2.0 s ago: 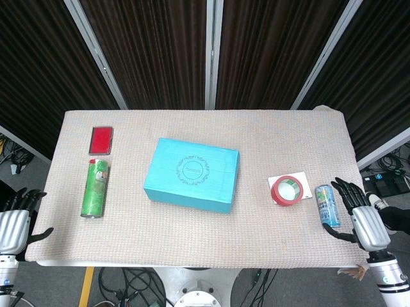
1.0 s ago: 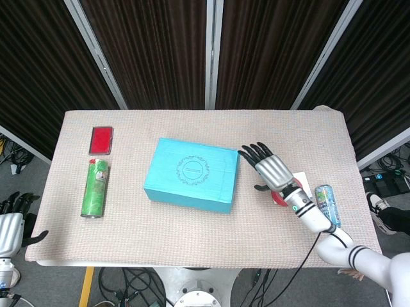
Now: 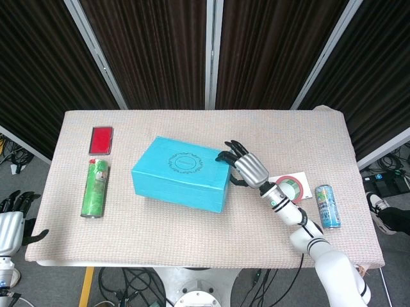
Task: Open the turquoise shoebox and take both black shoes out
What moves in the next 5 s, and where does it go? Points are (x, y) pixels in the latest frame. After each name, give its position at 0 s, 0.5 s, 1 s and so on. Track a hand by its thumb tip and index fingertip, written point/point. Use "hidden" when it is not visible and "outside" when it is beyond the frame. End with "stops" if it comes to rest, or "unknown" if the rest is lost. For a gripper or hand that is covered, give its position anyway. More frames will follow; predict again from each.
turquoise shoebox: (183, 174) (184, 166) (193, 143) (191, 149) (190, 152) stops
right robot hand: (229, 176)/(216, 159) (236, 163)/(234, 141) (231, 135)/(249, 114) (222, 170)/(216, 139) (206, 192)/(189, 166) (192, 196)/(175, 178) (185, 194)/(172, 179) (181, 193)/(169, 178) (179, 194)/(167, 178) (179, 194)/(167, 178) (180, 191)/(170, 176)

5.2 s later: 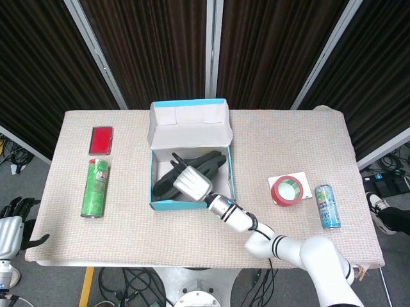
black shoe: (193, 177) (209, 167) (259, 150) (295, 154) (288, 161) stops
black shoe: (186, 172) (188, 175) (188, 175) (188, 175) (188, 175) (188, 175) (188, 175) (188, 175) (193, 177) (177, 165) (152, 148)
left robot hand: (49, 235)/(40, 201) (50, 234)/(42, 200) (53, 231)/(45, 197) (58, 224)/(53, 188) (75, 209)/(77, 172) (137, 189)/(151, 153) (175, 187)/(189, 154) (179, 179)/(187, 157) (184, 182)/(192, 161) (164, 173)/(173, 150) (133, 158)/(144, 134)
right robot hand: (180, 190)/(171, 175) (200, 177)/(191, 160) (255, 158)/(248, 138) (293, 159)/(289, 134) (291, 161)/(285, 126) (310, 159)/(309, 114) (311, 157)/(314, 114) (312, 157)/(315, 115) (314, 158)/(318, 115) stops

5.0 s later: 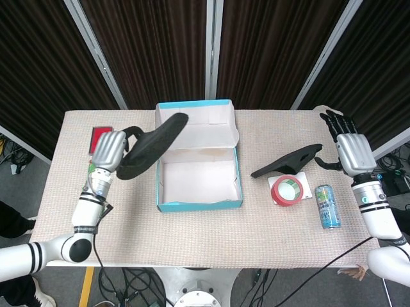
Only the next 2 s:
black shoe: (150, 146) (131, 160) (134, 160) (133, 155) (133, 155)
left robot hand: (131, 157)/(142, 133) (118, 166)/(124, 148) (120, 168)/(123, 139) (91, 181)/(85, 140) (51, 193)/(38, 155)
right robot hand: (315, 158)/(320, 114) (313, 161)/(318, 117) (318, 162)/(323, 119) (331, 179)/(338, 137) (345, 199)/(353, 159)

